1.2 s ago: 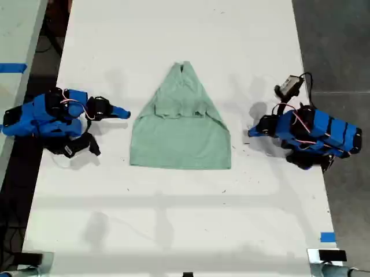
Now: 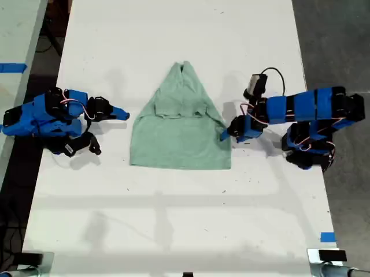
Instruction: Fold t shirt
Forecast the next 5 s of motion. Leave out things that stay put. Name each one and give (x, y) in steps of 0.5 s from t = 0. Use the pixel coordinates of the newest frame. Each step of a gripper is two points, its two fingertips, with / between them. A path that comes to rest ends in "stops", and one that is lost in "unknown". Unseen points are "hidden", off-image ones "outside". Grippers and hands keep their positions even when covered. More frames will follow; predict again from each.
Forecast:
robot's right gripper: (234, 138)/(245, 141) (235, 139)/(237, 139) (201, 139)/(202, 139) (195, 141)/(205, 141) (232, 137)/(234, 137) (243, 139)/(245, 139) stops

